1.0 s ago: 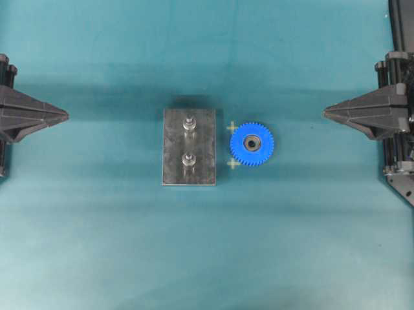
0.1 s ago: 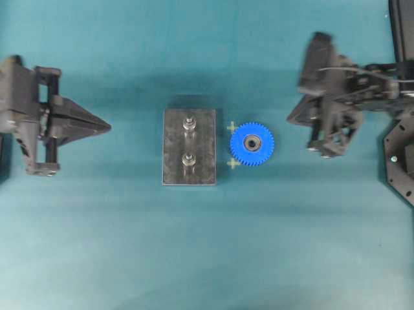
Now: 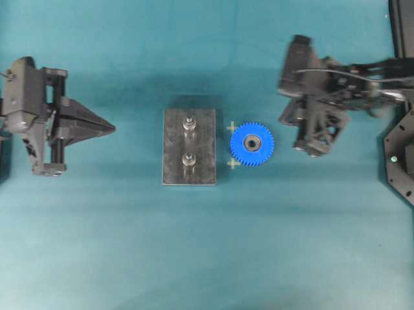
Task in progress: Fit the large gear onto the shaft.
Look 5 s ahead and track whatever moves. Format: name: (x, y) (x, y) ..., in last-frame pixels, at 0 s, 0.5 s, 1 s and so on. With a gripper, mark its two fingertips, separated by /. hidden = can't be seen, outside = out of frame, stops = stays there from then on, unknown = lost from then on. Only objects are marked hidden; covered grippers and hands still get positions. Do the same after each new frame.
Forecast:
large blue gear: (252, 144) (252, 144) (252, 144) (252, 144) (252, 144) (252, 143) (252, 140) (246, 135) (219, 123) (198, 124) (193, 119)
left gripper: (115, 127)/(115, 130) (122, 138)/(122, 140) (123, 145)/(123, 148) (124, 147)/(124, 149) stops
right gripper: (279, 119)/(281, 121) (258, 126)/(263, 128) (246, 140)/(261, 144) (245, 141)/(260, 145) (245, 141)/(259, 146) (245, 141)/(258, 145) (246, 138)/(258, 143) (240, 133)/(252, 138) (214, 120)/(226, 126) (193, 121)/(205, 127) (187, 117)/(199, 122)

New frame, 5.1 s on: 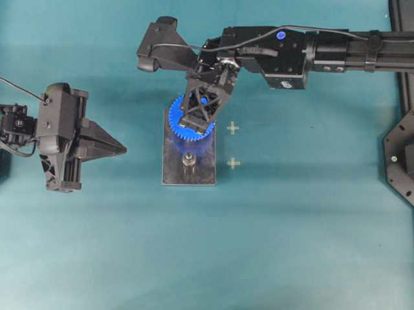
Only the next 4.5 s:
right gripper: (186, 116)/(198, 121) (185, 115)/(197, 120) (184, 114)/(196, 119) (183, 114)/(196, 119) (182, 112)/(196, 118) (178, 111)/(194, 116) (173, 111)/(189, 117) (170, 122)/(185, 126) (174, 123)/(190, 127) (179, 121)/(194, 125)

